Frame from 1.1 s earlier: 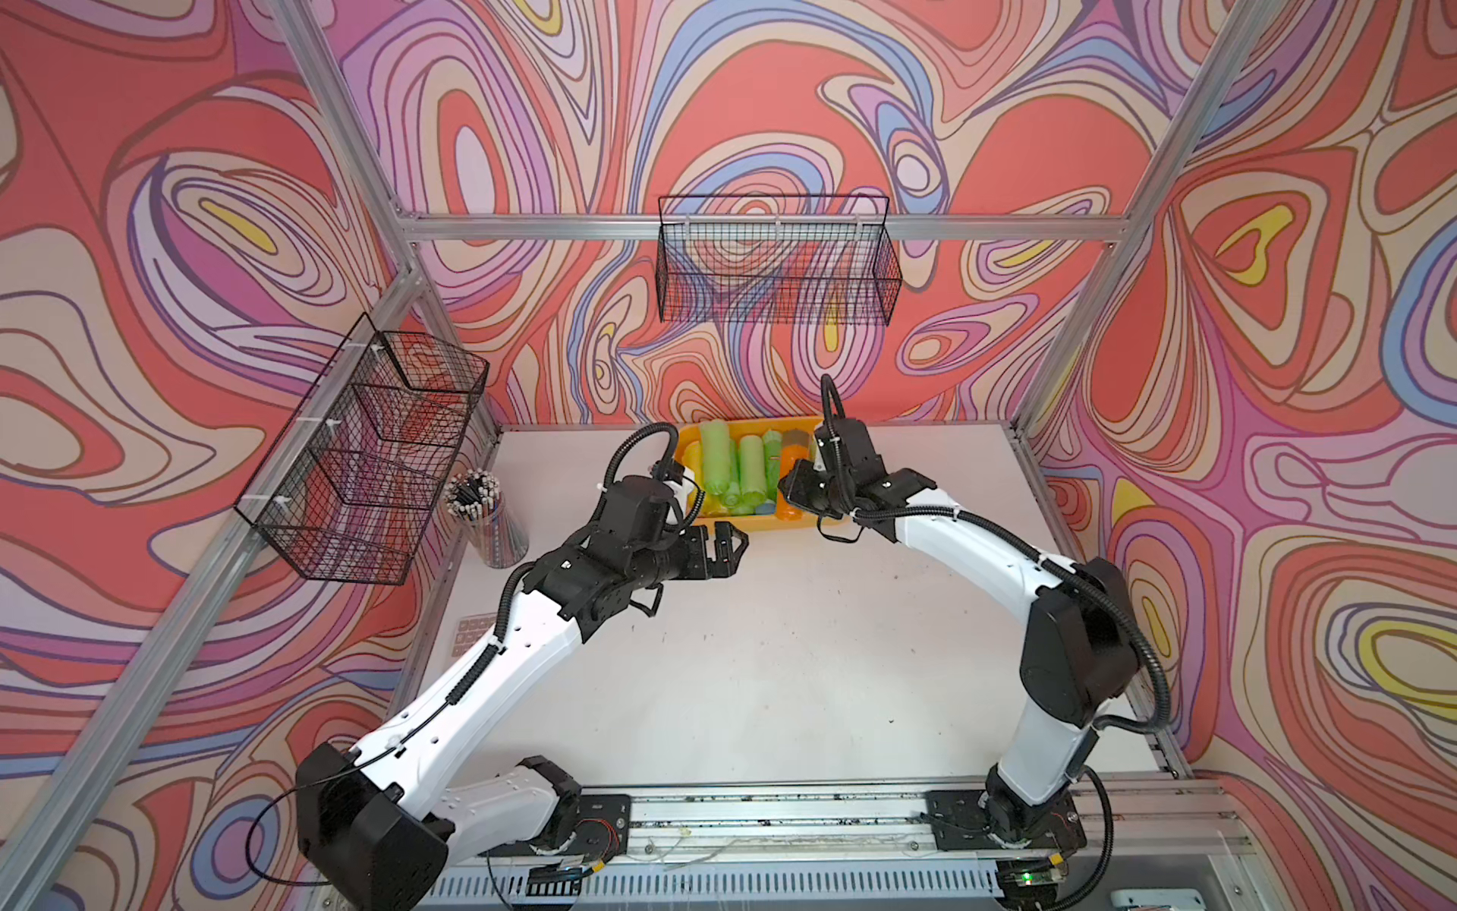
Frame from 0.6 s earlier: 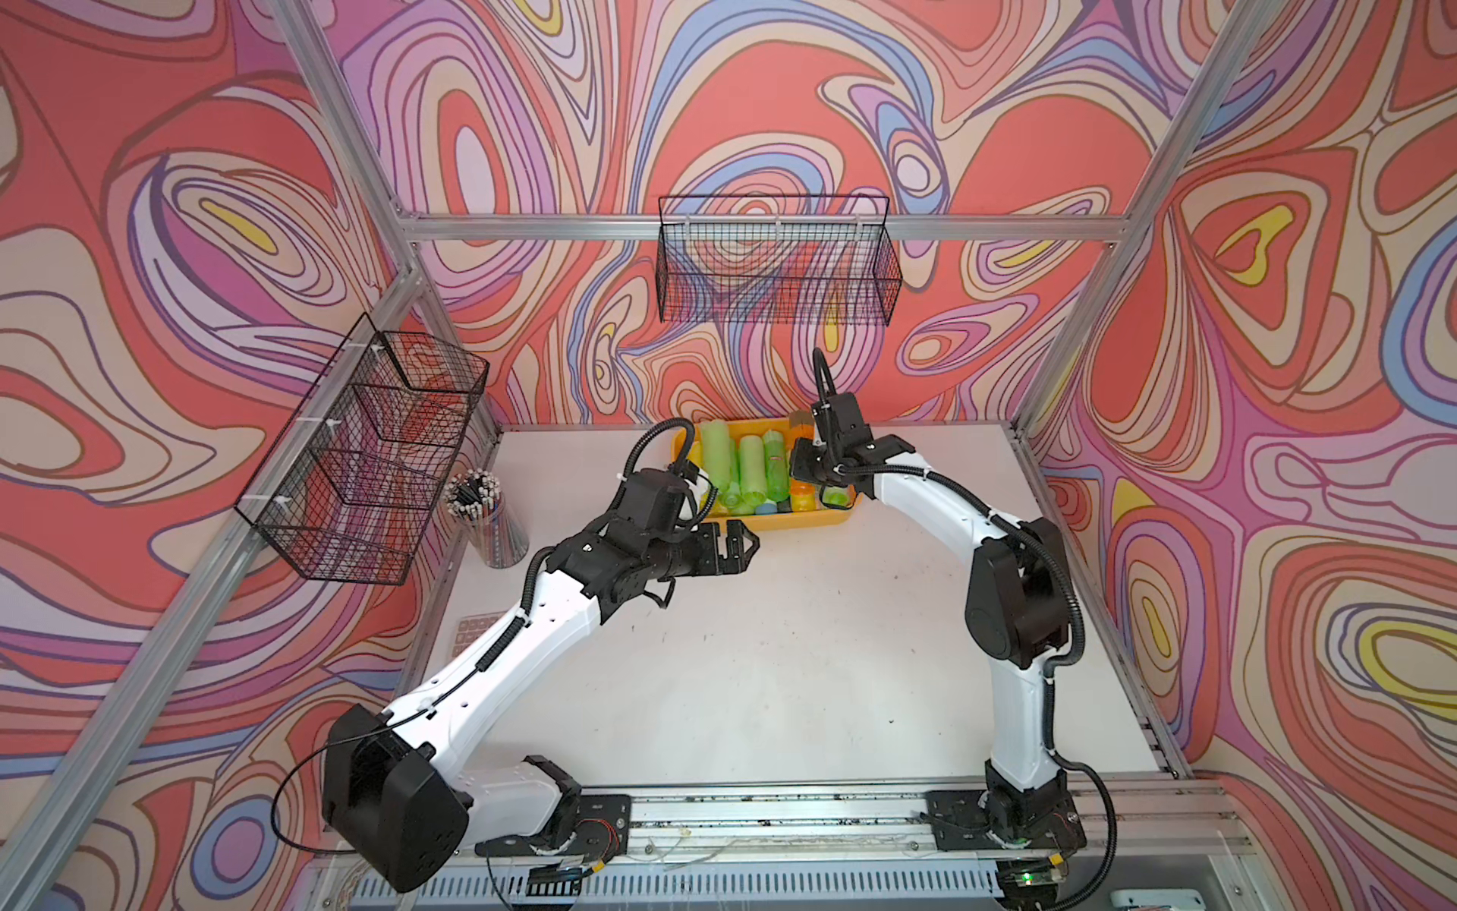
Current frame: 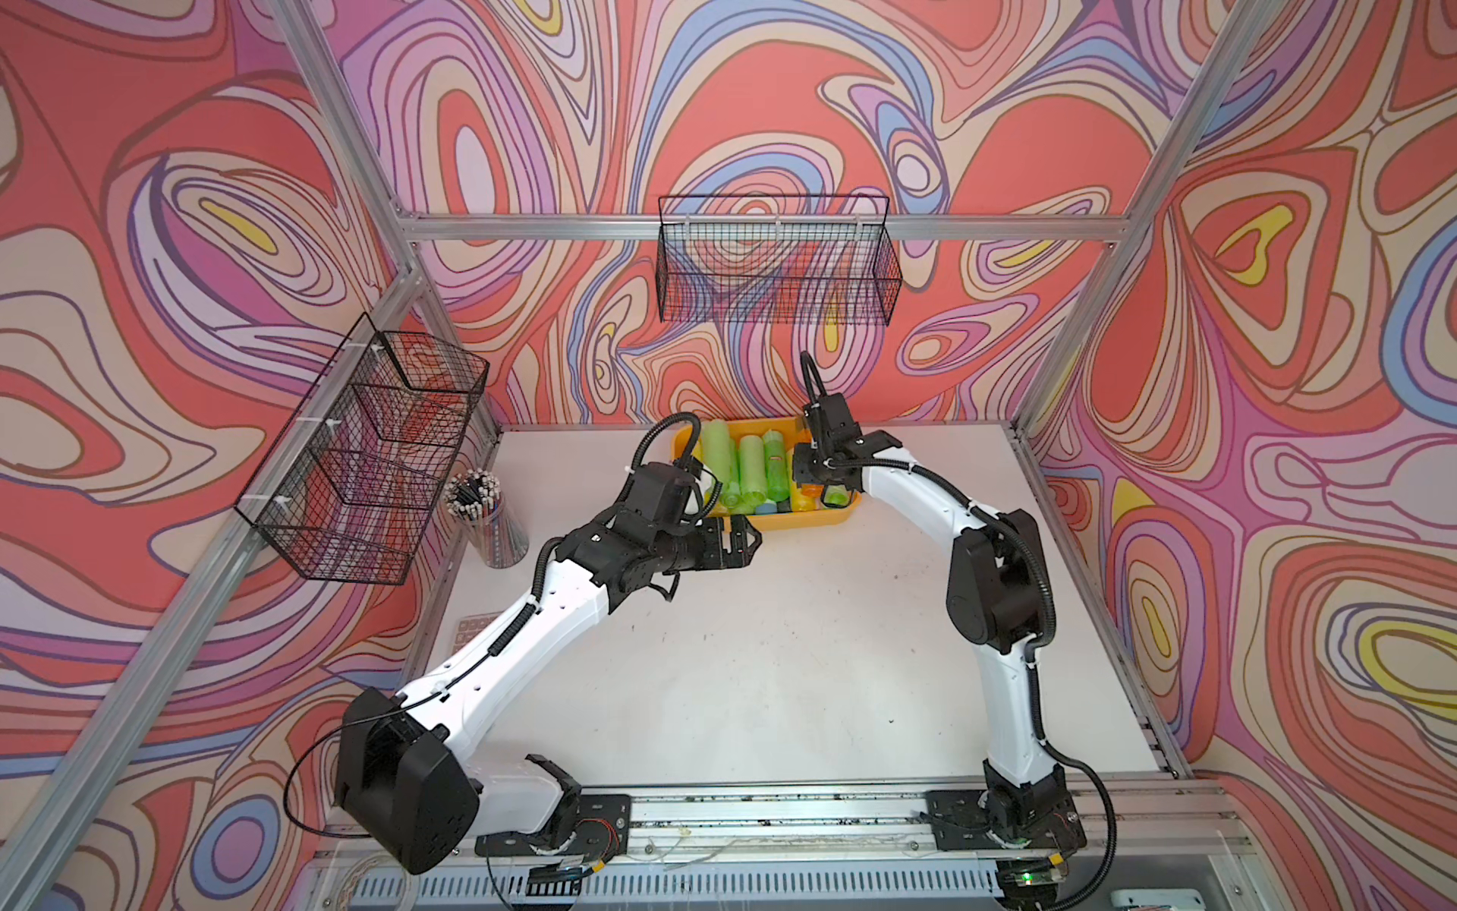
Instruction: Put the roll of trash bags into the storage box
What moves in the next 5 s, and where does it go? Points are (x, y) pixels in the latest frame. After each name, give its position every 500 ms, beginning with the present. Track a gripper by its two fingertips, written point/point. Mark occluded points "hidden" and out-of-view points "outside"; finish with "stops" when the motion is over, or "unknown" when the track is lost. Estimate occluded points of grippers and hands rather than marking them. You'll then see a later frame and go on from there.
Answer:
robot's left gripper: (706, 544)/(760, 539) (705, 543)/(759, 537) (705, 543)/(758, 536) (684, 534)/(740, 528) (609, 527)/(670, 522) (554, 560)/(614, 556) stops
robot's right gripper: (803, 465)/(813, 466) (800, 462)/(810, 463) (792, 462)/(820, 463) (795, 448)/(844, 452) (842, 448)/(896, 452) (876, 467)/(935, 467) (891, 475)/(952, 477) (912, 503)/(972, 509) (928, 523)/(983, 534) (918, 516)/(971, 523) (917, 534)/(967, 540)

